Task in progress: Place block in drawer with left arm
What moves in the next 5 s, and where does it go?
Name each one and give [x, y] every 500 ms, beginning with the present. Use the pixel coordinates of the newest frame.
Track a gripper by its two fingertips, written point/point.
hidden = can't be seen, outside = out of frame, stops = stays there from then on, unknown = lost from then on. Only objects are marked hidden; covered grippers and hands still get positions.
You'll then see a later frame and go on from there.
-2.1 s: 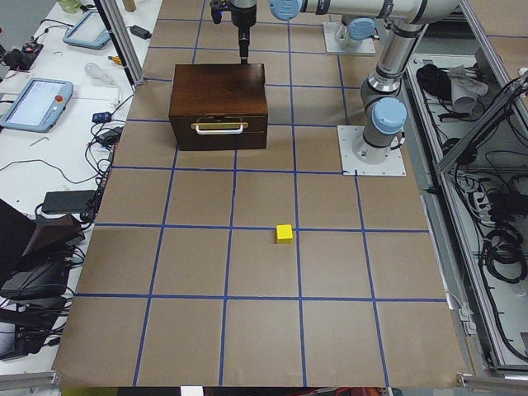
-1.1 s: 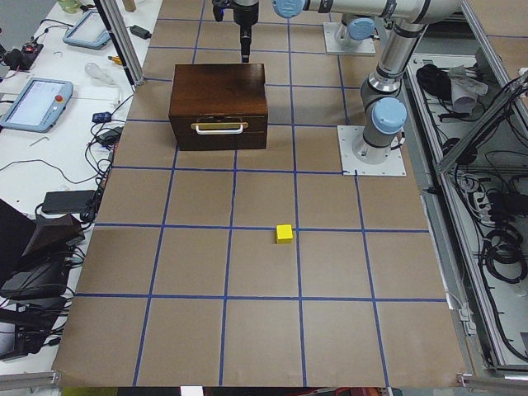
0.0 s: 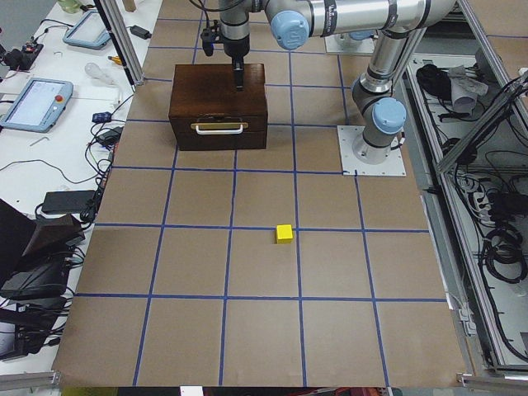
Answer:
robot's left gripper: [240, 90]/[239, 71] [237, 124]/[236, 103] [232, 138]/[230, 116] [228, 146]/[226, 124] [227, 147]/[225, 125] [226, 150]/[224, 128] [225, 150]/[222, 128] [224, 151]/[222, 129] [225, 154]/[223, 132] [225, 155]/[223, 133] [224, 159]/[222, 137]

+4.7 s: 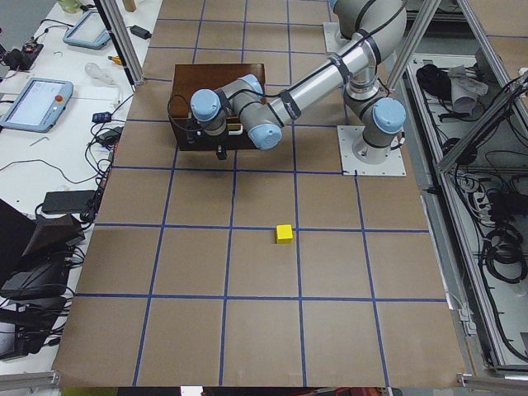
wooden drawer with white handle: [219, 113] [219, 118] [219, 123] [219, 128] [219, 133] [219, 137] [219, 140] stops
robot's left gripper: [225, 156]/[223, 134] [224, 162]/[222, 140] [225, 169]/[222, 147] [226, 175]/[223, 152] [226, 180]/[224, 157] [225, 184]/[224, 161] [224, 190]/[223, 166] [224, 188]/[225, 164] [236, 198]/[249, 176] [254, 211]/[275, 195] [266, 228]/[289, 219]

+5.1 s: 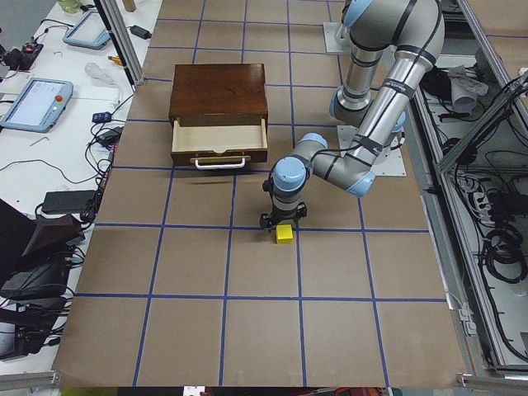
yellow block: [284, 234] [284, 234] [284, 234] [284, 234] [284, 234] [283, 235] [283, 235] [283, 235] [281, 234] [277, 231] [265, 211]
robot's left gripper: [269, 230]/[293, 223] [274, 231]/[299, 228] [271, 230]/[295, 228] [270, 232]/[295, 230] [270, 235]/[294, 232] [271, 234]/[294, 232] [274, 235]/[290, 233] [275, 235]/[289, 233] [275, 235]/[289, 234] [272, 233]/[287, 232] [254, 211]/[271, 212]

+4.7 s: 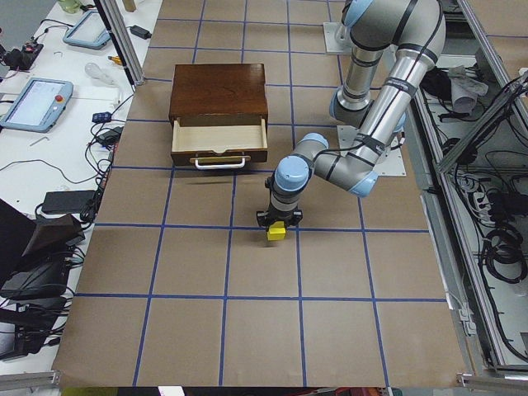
yellow block: [276, 230] [257, 196] [239, 161] [223, 132] [220, 135] [219, 137] [220, 139] stops
robot's left gripper: [267, 229]/[282, 228] [243, 192]/[260, 192] [221, 146]/[238, 147] [216, 130]/[231, 129] [213, 135]/[228, 134] [212, 138]/[227, 137] [215, 141]/[229, 140] [214, 139]/[231, 138] [208, 135]/[232, 133] [208, 118]/[233, 113] [214, 100]/[236, 89]

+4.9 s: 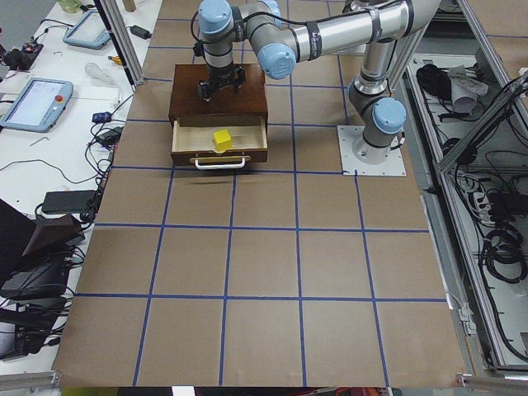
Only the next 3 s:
robot's left gripper: [212, 105]/[235, 95] [218, 89]/[238, 76] [227, 77]/[239, 61] [234, 65]/[239, 49] [239, 59]/[243, 43] stops

